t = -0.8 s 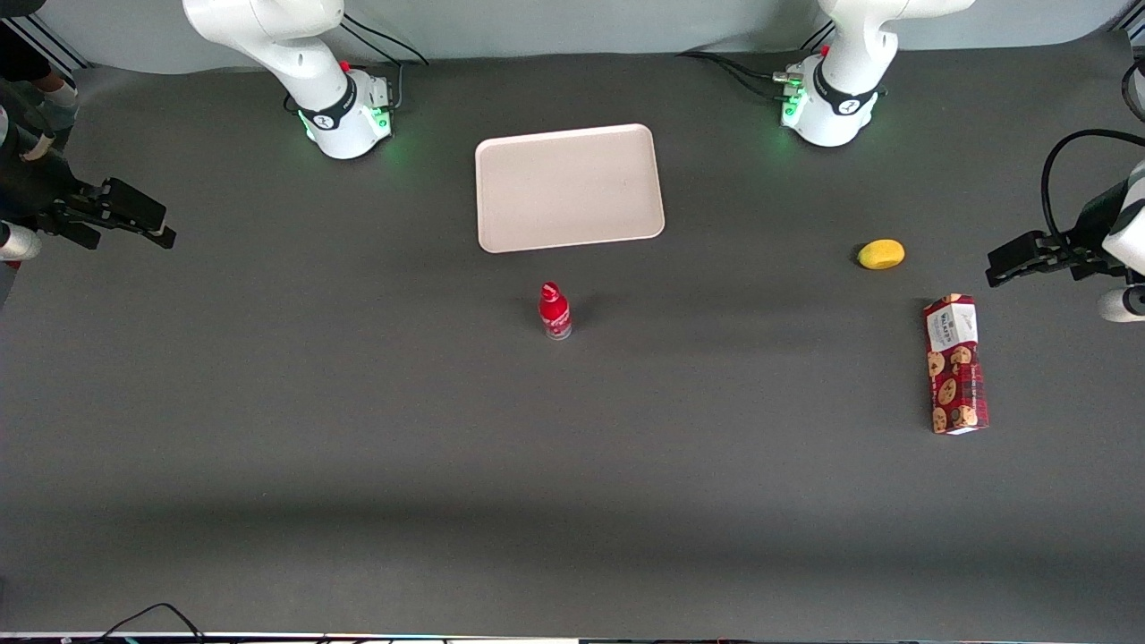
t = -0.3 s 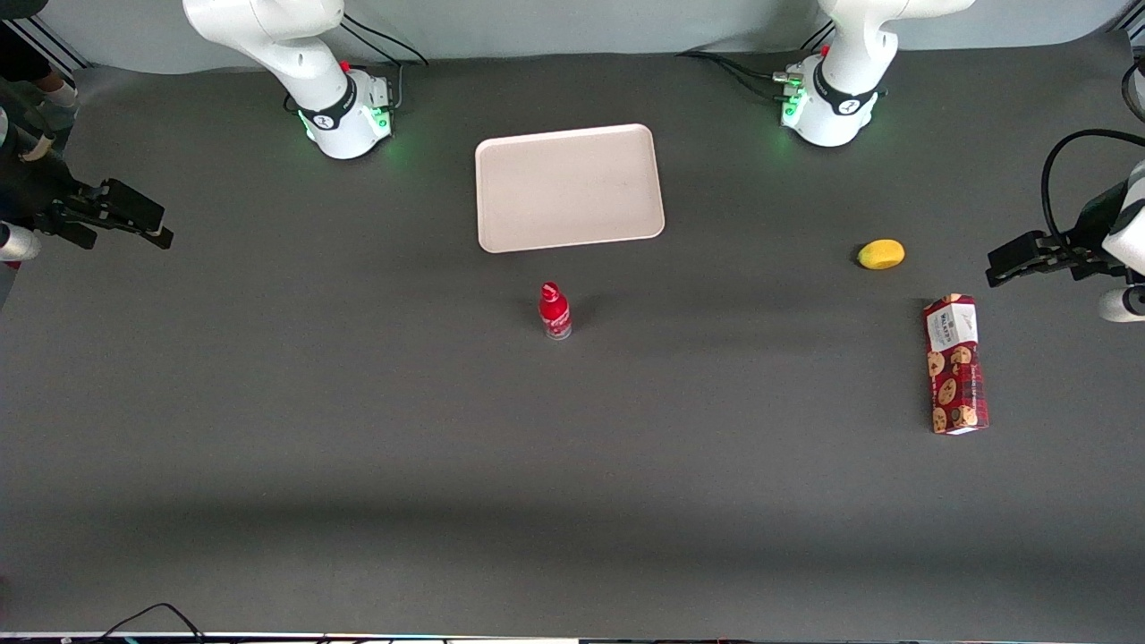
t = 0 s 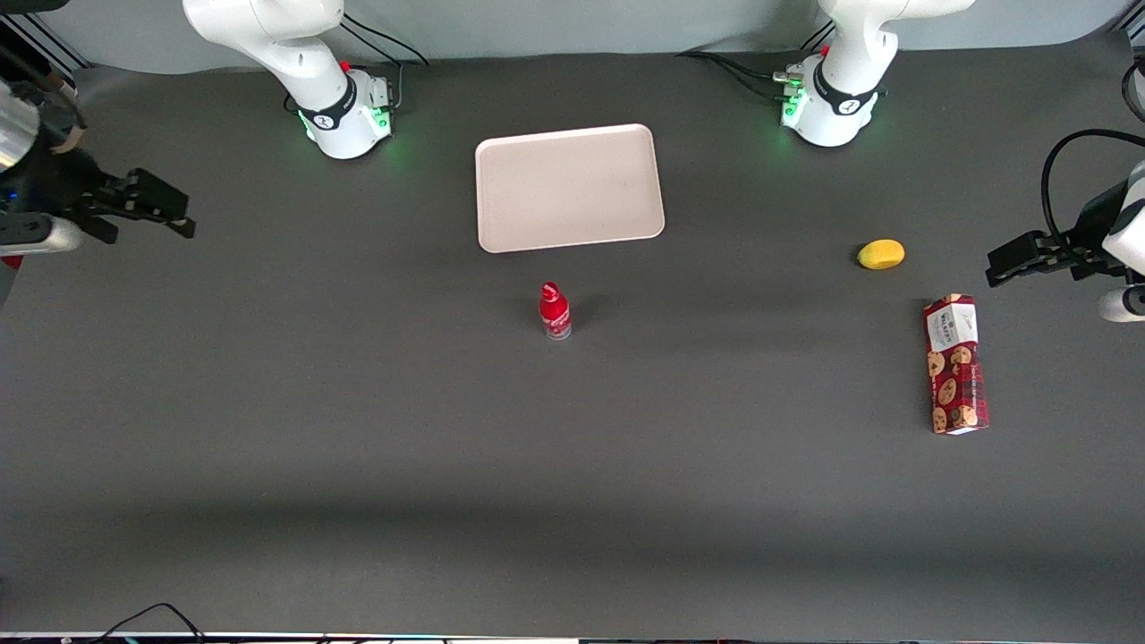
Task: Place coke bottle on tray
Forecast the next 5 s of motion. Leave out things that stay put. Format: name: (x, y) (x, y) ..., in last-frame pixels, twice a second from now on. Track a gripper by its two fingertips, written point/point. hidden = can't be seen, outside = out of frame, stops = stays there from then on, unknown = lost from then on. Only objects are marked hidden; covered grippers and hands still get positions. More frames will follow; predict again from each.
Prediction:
red coke bottle: (555, 311) (555, 311) (555, 311) (555, 311) (555, 311) (555, 311) (544, 312) (533, 308) (532, 223) (531, 147) (521, 188)
gripper: (120, 237)/(191, 233) (276, 227)/(348, 218) (442, 274)/(508, 278) (522, 315)/(576, 327) (529, 300)/(580, 311) (532, 296)/(571, 303) (542, 300)/(559, 303) (518, 292)/(537, 294) (486, 203)/(509, 204) (514, 118)/(534, 118) (507, 170)/(525, 171)

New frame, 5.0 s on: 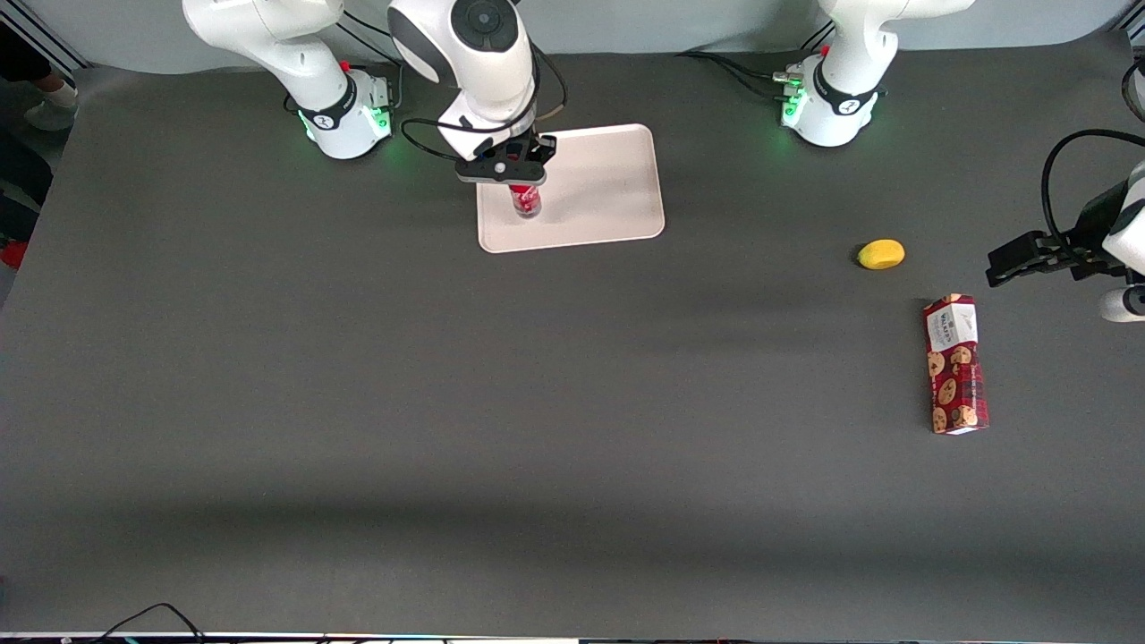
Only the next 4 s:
gripper: (509, 168)/(527, 169) (492, 174)/(508, 176) (496, 170)/(512, 172) (497, 172)/(512, 173) (487, 169)/(522, 172) (481, 168)/(529, 172) (469, 165)/(526, 169) (302, 152)/(373, 154) (88, 191)/(164, 190)

